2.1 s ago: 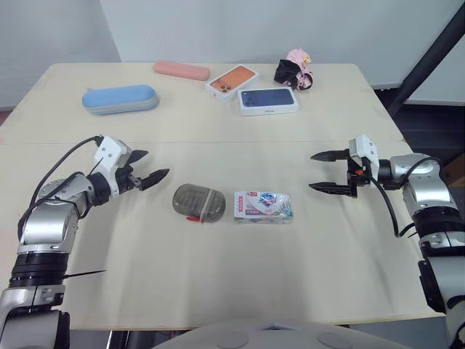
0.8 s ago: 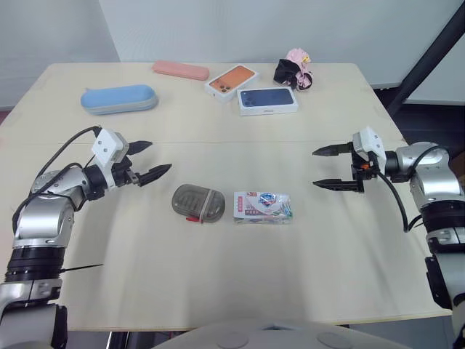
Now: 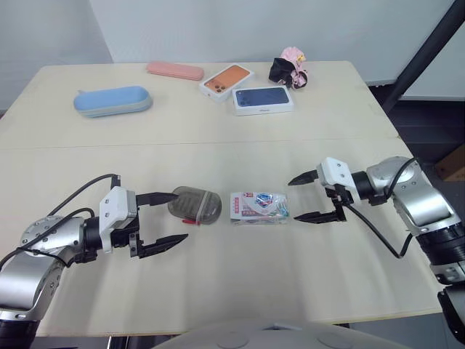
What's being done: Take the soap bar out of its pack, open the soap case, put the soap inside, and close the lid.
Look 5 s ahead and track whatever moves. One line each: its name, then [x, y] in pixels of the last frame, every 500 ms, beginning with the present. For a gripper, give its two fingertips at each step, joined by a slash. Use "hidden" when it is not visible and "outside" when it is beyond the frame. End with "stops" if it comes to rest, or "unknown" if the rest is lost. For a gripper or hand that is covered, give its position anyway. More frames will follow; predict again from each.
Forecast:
white printed soap pack: [259, 208] [259, 208] [259, 207] [258, 207] [263, 193] [276, 188] [292, 184] [311, 171] [329, 158] [344, 148] [346, 149]
left gripper: [179, 196]/[188, 234] [179, 197]/[189, 236] [180, 194]/[191, 231] [180, 190]/[193, 227] [180, 190]/[192, 226] [179, 190]/[191, 225] [179, 188]/[192, 224] [182, 184]/[194, 219] [184, 180]/[197, 213] stops
right gripper: [288, 184]/[294, 218] [276, 185]/[278, 218] [277, 189]/[276, 216] [278, 193]/[275, 214] [283, 176]/[281, 198] [296, 170]/[295, 192] [311, 167]/[311, 187] [328, 163]/[323, 179] [345, 160]/[335, 170] [360, 157]/[345, 163] [369, 156]/[345, 161]

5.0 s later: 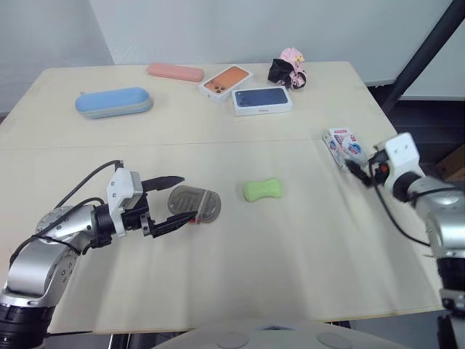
white printed soap pack: [346, 149] [353, 151] [355, 151] [356, 152] stops
green soap bar: [262, 190] [268, 190] [270, 189] stops
translucent grey soap case body with red tab: [187, 204] [193, 200] [195, 199] [197, 199] [199, 200] [201, 200] [213, 192] [231, 182] [233, 184] stops
translucent grey soap case lid: [211, 207] [216, 204] [217, 204] [219, 203] [222, 203] [225, 201] [238, 191] [259, 179] [262, 181] [264, 181] [267, 182]
grey slotted soap tray: [194, 205] [200, 202] [201, 201] [203, 201] [205, 202] [207, 202] [220, 193] [238, 183] stops
left gripper: [185, 179]/[198, 212] [178, 180]/[181, 216] [184, 181]/[181, 215] [190, 182]/[186, 215] [197, 183]/[194, 215] [202, 184]/[200, 215] [214, 175]/[214, 208] [231, 164]/[235, 201] [232, 166]/[238, 202] stops
right gripper: [369, 156]/[345, 161] [313, 174]/[313, 207] [309, 184]/[311, 217] [306, 188]/[309, 222] [302, 190]/[306, 224] [300, 190]/[303, 225] [287, 185]/[286, 211] [264, 178]/[262, 188] [257, 177]/[262, 181] stops

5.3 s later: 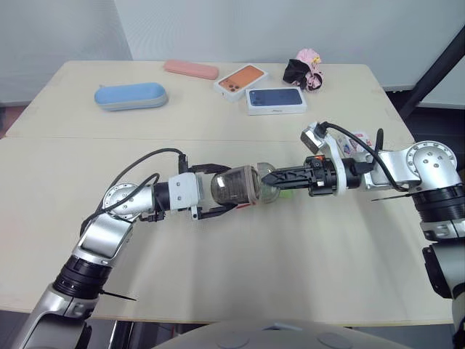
translucent grey soap case body with red tab: [235, 185] [232, 186] [229, 188] [225, 185] [220, 182] [209, 183] [201, 185] [202, 186] [193, 187] [177, 189] [170, 192]
translucent grey soap case lid: [268, 182] [291, 175] [315, 168] [312, 169] [309, 170] [302, 167] stops
grey slotted soap tray: [239, 186] [236, 187] [234, 188] [230, 185] [226, 182] [214, 184] [207, 186] [215, 189] [219, 191] stops
left gripper: [232, 169]/[238, 204] [230, 170]/[235, 205] [227, 172]/[232, 206] [223, 169]/[227, 202] [219, 167]/[223, 198] [207, 169]/[211, 199] [203, 170]/[201, 198] [204, 171]/[201, 199] [194, 172]/[191, 200] [178, 174]/[176, 202] [171, 177]/[169, 207]
right gripper: [261, 180]/[266, 183] [284, 174]/[288, 177] [307, 169]/[311, 171] [307, 156]/[303, 165] [307, 143]/[296, 159] [299, 193]/[306, 228] [297, 192]/[301, 226] [296, 191]/[298, 225] [295, 189]/[297, 222] [294, 186]/[297, 219] [295, 188]/[298, 223]

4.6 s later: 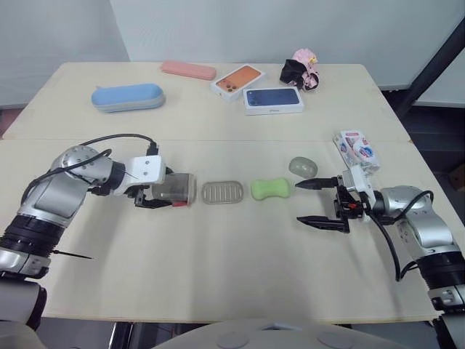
white printed soap pack: [356, 152] [356, 152] [354, 152] [348, 150] stops
green soap bar: [270, 189] [270, 189] [269, 189] [265, 188] [265, 188] [264, 188] [248, 181] [230, 179] [212, 191] stops
translucent grey soap case body with red tab: [174, 189] [170, 192] [168, 191] [163, 193] stops
left gripper: [175, 174]/[173, 203] [171, 175]/[168, 206] [167, 169]/[168, 203] [162, 175]/[176, 212] [158, 191]/[170, 229] [154, 207]/[165, 246] [150, 204]/[163, 241] [146, 201]/[160, 236] [141, 197]/[156, 231] [141, 195]/[156, 229] [142, 190]/[155, 224]
right gripper: [294, 185]/[296, 218] [295, 188]/[298, 223] [292, 183]/[295, 219] [278, 170]/[281, 204] [268, 173]/[271, 202] [258, 175]/[262, 201] [241, 170]/[245, 193] [224, 169]/[227, 189] [208, 180]/[209, 200] [209, 180]/[209, 201] [221, 177]/[219, 204]

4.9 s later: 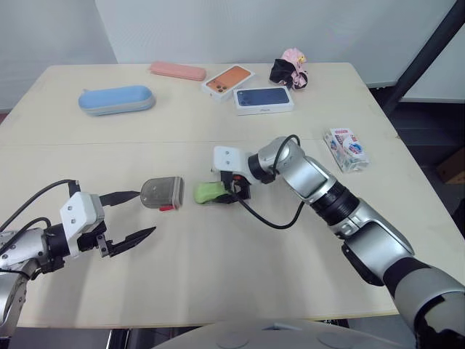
translucent grey soap case body with red tab: [162, 193] [163, 192] [166, 190] [171, 187] [171, 187] [171, 186] [171, 186] [171, 187] [173, 190] stops
left gripper: [141, 193]/[156, 227] [146, 180]/[152, 213] [154, 168]/[154, 201] [166, 173]/[164, 204] [175, 172]/[172, 202] [175, 172]/[172, 202] [176, 171]/[173, 201] [176, 172]/[173, 202] [178, 174]/[175, 204] stops
right gripper: [214, 174]/[212, 201] [246, 185]/[245, 216] [266, 193]/[267, 227] [267, 193]/[267, 227] [268, 196]/[268, 230] [268, 194]/[267, 229] [268, 193]/[266, 229] [253, 186]/[253, 221] [224, 174]/[225, 206] [219, 177]/[218, 207] [219, 180]/[218, 204]

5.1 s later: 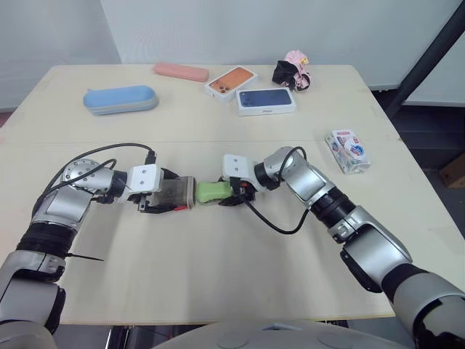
white printed soap pack: [347, 151] [347, 151] [347, 151] [347, 151] [347, 151] [347, 151] [349, 151] [349, 151] [351, 153] [357, 155] [358, 156]
green soap bar: [216, 191] [220, 189] [224, 186] [220, 182] [215, 182] [206, 181] [206, 178] [206, 177] [213, 180] [223, 187] [228, 189]
translucent grey soap case body with red tab: [174, 193] [180, 190] [186, 187] [195, 185] [198, 183] [198, 183] [200, 179] [200, 178] [207, 181] [217, 188] [224, 190]
grey slotted soap tray: [217, 194] [220, 191] [224, 189] [221, 185] [216, 184] [207, 183] [208, 180] [208, 180] [215, 182] [224, 189] [229, 190]
left gripper: [179, 177]/[177, 207] [186, 174]/[184, 205] [193, 172]/[190, 202] [201, 169]/[199, 199] [205, 167]/[203, 197] [205, 167]/[203, 197] [205, 163]/[204, 193] [206, 162]/[204, 193] [213, 164]/[212, 195] [222, 171]/[221, 204] [229, 173]/[229, 206]
right gripper: [219, 180]/[218, 204] [223, 178]/[223, 201] [227, 176]/[227, 199] [225, 172]/[227, 195] [223, 167]/[225, 196] [243, 159]/[243, 182] [232, 178]/[232, 184] [230, 181]/[229, 184] [250, 186]/[245, 198] [252, 199]/[252, 204] [234, 193]/[239, 196]

